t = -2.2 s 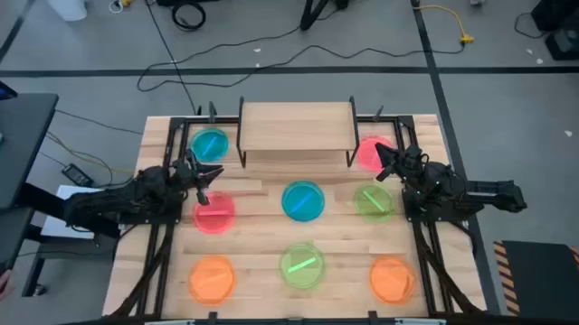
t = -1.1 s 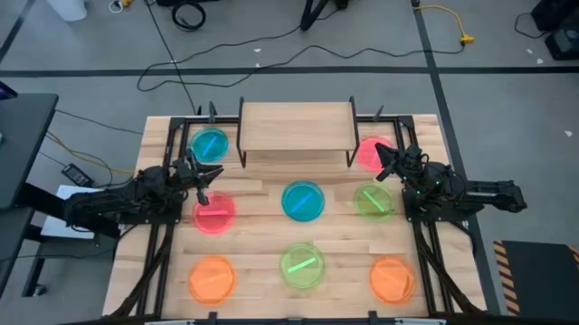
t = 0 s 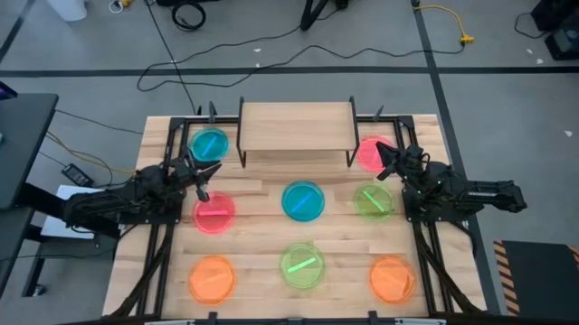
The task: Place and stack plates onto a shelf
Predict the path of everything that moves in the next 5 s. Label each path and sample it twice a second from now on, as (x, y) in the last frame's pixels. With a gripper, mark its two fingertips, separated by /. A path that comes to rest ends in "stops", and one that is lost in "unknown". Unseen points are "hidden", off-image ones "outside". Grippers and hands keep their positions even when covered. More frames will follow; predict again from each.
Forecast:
green plate: (375, 202) (375, 202) (375, 202) (375, 202) (375, 202) (375, 202) (375, 202) (373, 201) (370, 200) (355, 193) (323, 173)
robot's right gripper: (376, 143)/(377, 142) (377, 142)/(377, 141) (355, 158)/(356, 158) (347, 185)/(347, 185) (352, 213)/(354, 208) (359, 221)/(364, 214) (359, 215)/(363, 209) (360, 215)/(361, 213) (360, 215)/(361, 214) (352, 213)/(352, 212) (324, 185)/(324, 184)

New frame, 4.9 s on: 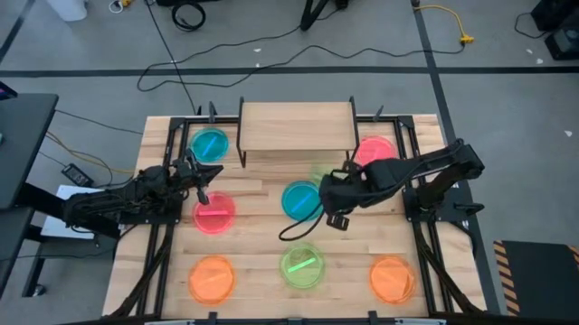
green plate: (329, 182) (298, 135) (311, 130) (321, 126) (322, 122) stops
robot's left gripper: (223, 166)/(223, 168) (223, 166)/(224, 168) (224, 168)/(224, 170) (224, 168)/(224, 170) (224, 168)/(224, 170) (226, 173)/(226, 173) (242, 179)/(242, 180) (270, 192)/(270, 193) (283, 210)/(281, 215) (286, 208)/(283, 214) (287, 206)/(285, 212)
robot's right gripper: (330, 196)/(330, 195) (306, 153)/(306, 153) (320, 144)/(320, 143) (325, 142)/(325, 141) (323, 143)/(324, 139) (323, 149)/(323, 148) (319, 175)/(319, 175) (339, 179)/(339, 178) stops

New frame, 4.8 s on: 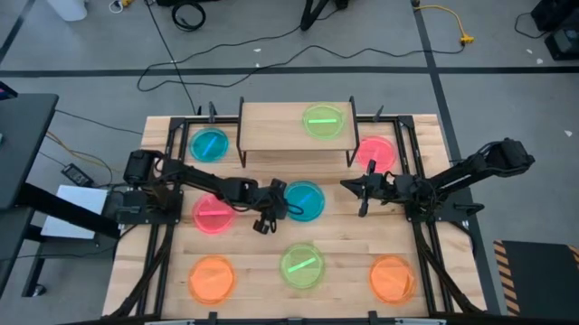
blue plate: (303, 201) (303, 201) (300, 197) (300, 189) (309, 161) (316, 142) (321, 128) (325, 116) stops
robot's left gripper: (286, 207)/(283, 213) (286, 208)/(283, 214) (286, 207)/(284, 209) (290, 205)/(290, 205) (298, 184)/(297, 185) (315, 133)/(315, 133) (326, 136)/(326, 137) (322, 134)/(322, 134) (322, 132)/(322, 135) (329, 145)/(329, 145) (317, 177)/(317, 178)

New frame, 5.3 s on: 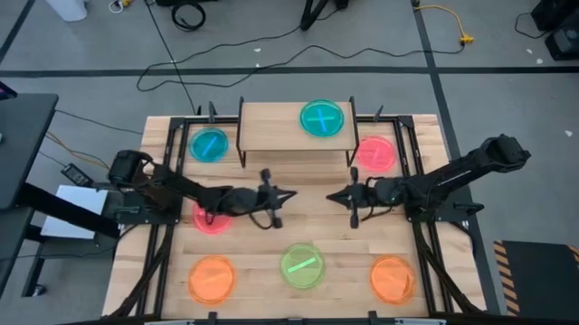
green plate: (302, 265) (302, 265) (302, 265) (302, 264) (304, 255) (305, 247) (307, 204) (308, 153) (319, 119) (322, 115) (322, 115)
robot's left gripper: (296, 191)/(296, 192) (274, 195)/(274, 196) (270, 197)/(270, 197) (270, 203)/(270, 203) (269, 208)/(270, 209) (269, 208)/(269, 208) (268, 203)/(269, 203) (268, 200)/(268, 201) (268, 196)/(269, 196) stops
robot's right gripper: (326, 198)/(326, 198) (319, 242)/(319, 241) (325, 291)/(322, 281) (321, 290)/(317, 281) (316, 278)/(315, 274) (313, 268)/(312, 268) (309, 244)/(309, 243) (311, 174)/(311, 173) (317, 139)/(317, 139) (321, 132)/(321, 132) (321, 133)/(321, 129)

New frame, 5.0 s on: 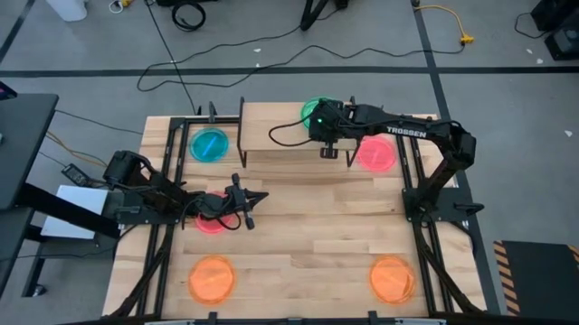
robot's left gripper: (268, 193)/(269, 194) (267, 189)/(268, 190) (251, 172)/(251, 173) (215, 164)/(215, 165) (207, 155)/(208, 158) (204, 158)/(204, 168) (206, 161)/(206, 170) (204, 156)/(205, 165) (205, 155)/(206, 164) stops
robot's right gripper: (321, 133)/(321, 129) (312, 138)/(312, 136) (313, 172)/(313, 172) (319, 186)/(319, 185) (319, 186)/(319, 186) (318, 188)/(318, 187) stops

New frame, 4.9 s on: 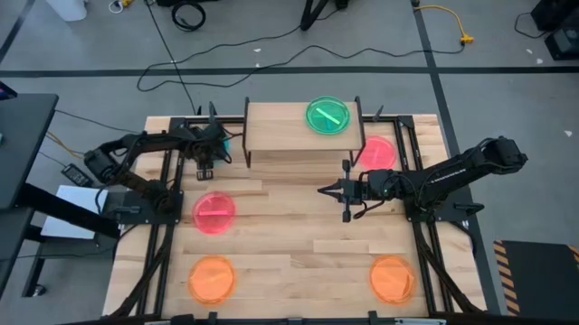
blue plate: (210, 144) (209, 142) (208, 139) (207, 122) (207, 98) (231, 82) (288, 92) (316, 103) (328, 115) (328, 117) (325, 119)
robot's left gripper: (209, 158)/(209, 164) (209, 156)/(209, 156) (209, 154)/(209, 154) (199, 144)/(199, 144) (198, 127)/(198, 127) (232, 108)/(232, 109) (278, 113)/(278, 113) (310, 127)/(310, 127) (315, 133)/(315, 134) (319, 129)/(318, 133) (317, 125)/(317, 125)
robot's right gripper: (317, 191)/(317, 191) (317, 191)/(317, 191) (317, 191)/(317, 191) (318, 189)/(318, 189) (346, 165)/(346, 164) (378, 147)/(379, 147) (364, 147)/(364, 147) (365, 148)/(366, 147) (366, 148)/(366, 147) (365, 149)/(366, 149) (356, 149)/(356, 149)

